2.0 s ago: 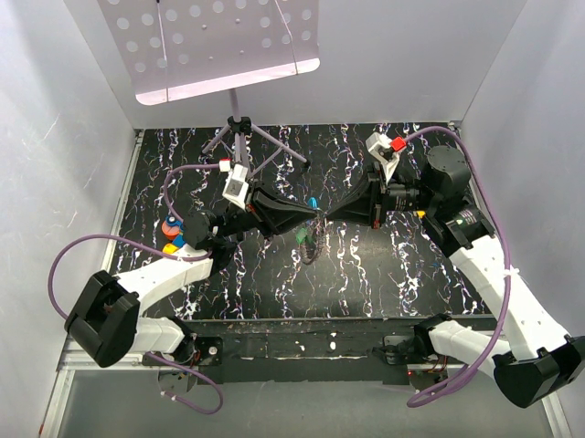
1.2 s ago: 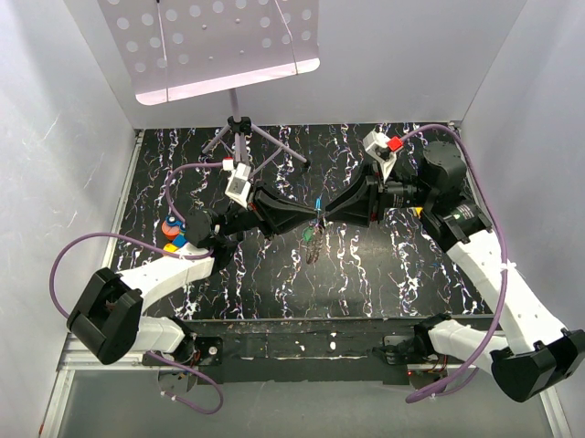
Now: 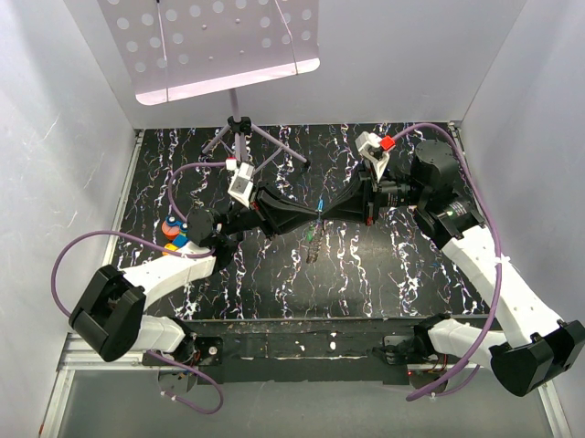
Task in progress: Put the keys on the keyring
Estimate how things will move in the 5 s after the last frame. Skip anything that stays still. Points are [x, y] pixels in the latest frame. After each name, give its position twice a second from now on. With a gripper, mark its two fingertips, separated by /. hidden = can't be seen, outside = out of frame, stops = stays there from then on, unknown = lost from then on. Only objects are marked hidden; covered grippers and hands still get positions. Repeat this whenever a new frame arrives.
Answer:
large keyring with blue handle and tagged keys: [316, 233] [324, 254] [326, 261] [323, 254] [323, 256] [324, 256] [301, 231] [298, 210] [294, 202] stops
robot's left gripper: [318, 211]/[318, 213] [304, 204]/[299, 230] [310, 221]/[310, 236] [321, 233]/[321, 241] [325, 236]/[325, 241] [326, 239]/[326, 241] [302, 216]/[302, 217] [290, 181]/[291, 182] stops
robot's right gripper: [320, 213]/[320, 213] [327, 241]/[327, 241] [329, 246]/[329, 246] [326, 240]/[326, 240] [326, 239]/[326, 239] [326, 239]/[326, 239] [330, 221]/[328, 210] [323, 197]/[321, 183] [310, 168]/[310, 161] [305, 168]/[305, 164] [302, 173]/[301, 171]

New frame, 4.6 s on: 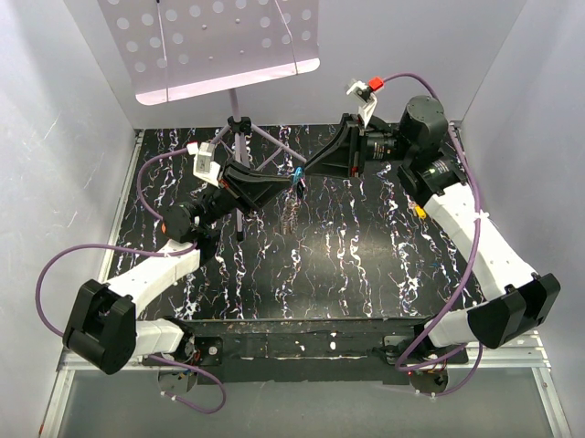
large keyring with blue handle and tagged keys: [293, 201] [295, 203] [295, 203] [288, 202] [291, 205] [292, 210] [293, 209] [302, 220] [311, 233] [316, 242] [317, 244]
robot's left gripper: [291, 178]/[291, 179] [291, 178]/[291, 179] [290, 178]/[290, 179] [287, 175]/[287, 176] [289, 177]/[288, 179] [290, 182]/[290, 183] [291, 184]/[291, 185] [292, 183]/[291, 195] [296, 196]/[296, 211] [317, 220]/[318, 228] [319, 223]/[321, 228]
robot's right gripper: [304, 169]/[304, 165] [301, 173]/[301, 172] [301, 176]/[301, 176] [293, 184]/[293, 184] [296, 188]/[295, 185] [301, 189]/[299, 182] [295, 188]/[295, 186] [298, 188]/[298, 188] [318, 221]/[318, 221] stops

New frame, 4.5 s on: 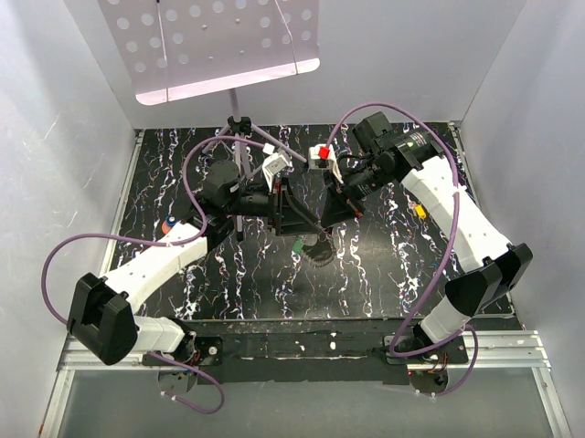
large keyring with blue handle and tagged keys: [316, 243] [317, 244] [317, 245] [310, 248] [307, 240] [313, 240] [315, 242] [314, 241] [312, 241] [359, 221] [393, 199]
robot's left gripper: [317, 220]/[318, 228] [320, 223]/[321, 228] [321, 227]/[321, 228] [305, 230]/[305, 232] [306, 222]/[306, 225] [310, 225]/[310, 227] [310, 227]/[310, 229] [311, 226]/[311, 228] [310, 219]/[310, 229] [280, 197]/[294, 216] [254, 209]/[277, 221]
robot's right gripper: [320, 225]/[320, 225] [320, 225]/[320, 225] [321, 227]/[321, 226] [336, 242]/[329, 224] [322, 230]/[316, 216] [319, 222]/[315, 209] [312, 222]/[311, 217] [311, 230]/[311, 227] [310, 226]/[310, 226] [362, 205]/[362, 205] [408, 177]/[408, 177]

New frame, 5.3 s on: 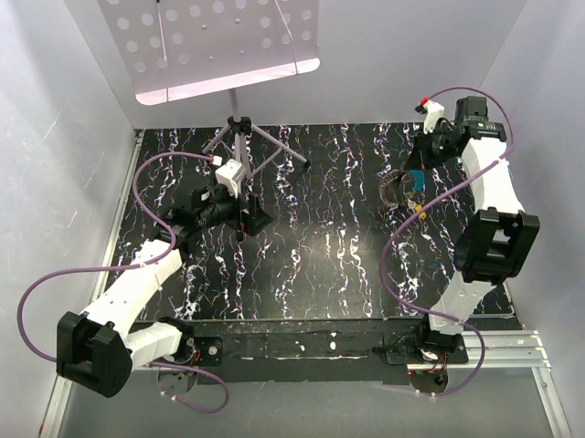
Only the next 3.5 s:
large keyring with blue handle and tagged keys: [401, 189] [392, 179] [356, 185] stops
robot's left gripper: [248, 205]/[272, 218] [245, 207]/[270, 220] [242, 207]/[268, 221] [239, 206]/[264, 218] [231, 214]/[257, 220] [221, 222]/[250, 229] stops
robot's right gripper: [405, 167]/[405, 167] [389, 160]/[389, 160] [344, 172]/[353, 168] [372, 208]/[385, 196] [382, 217]/[396, 206] [388, 218]/[408, 210] [395, 220]/[415, 215] [402, 212]/[427, 210]

